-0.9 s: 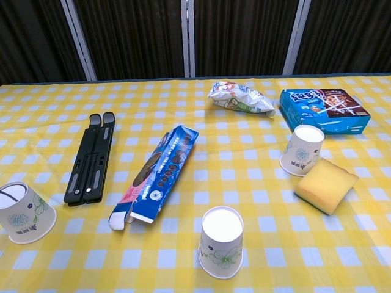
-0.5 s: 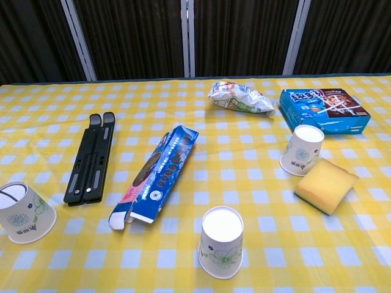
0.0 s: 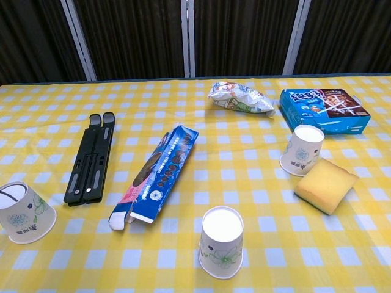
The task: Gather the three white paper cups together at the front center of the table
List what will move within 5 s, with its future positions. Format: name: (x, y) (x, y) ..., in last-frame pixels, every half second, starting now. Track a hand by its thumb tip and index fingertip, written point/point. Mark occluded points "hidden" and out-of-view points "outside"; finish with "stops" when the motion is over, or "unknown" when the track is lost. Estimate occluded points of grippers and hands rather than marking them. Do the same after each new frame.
white paper cup with black stripe: (26, 213) (26, 213) (31, 211) (36, 206) (76, 193) (142, 213) (165, 235) (173, 240) stops
left robot hand: outside outside (2, 213)/(42, 165) (10, 208)/(40, 172) (49, 193)/(79, 159) (118, 211)/(148, 177) (144, 232)/(174, 200) (147, 237)/(181, 196) (128, 231)/(177, 155) outside outside

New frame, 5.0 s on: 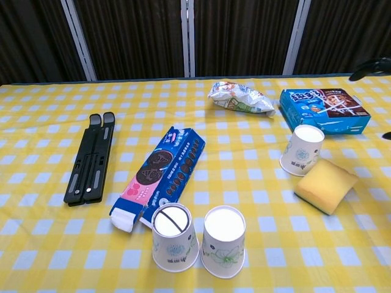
white paper cup with blue flowers: (302, 151) (302, 151) (302, 151) (298, 148) (268, 126) (241, 133) (235, 165) (233, 188) (224, 193) (214, 199) (203, 202)
right robot hand: (383, 136)/(351, 79) (342, 143)/(317, 106) (321, 147)/(303, 121) (313, 144)/(299, 121) (289, 121)/(272, 93) (271, 126)/(244, 90) (269, 157)/(234, 121) (266, 181)/(229, 146) (256, 186)/(220, 152) (245, 193)/(209, 158) (244, 202)/(204, 158)

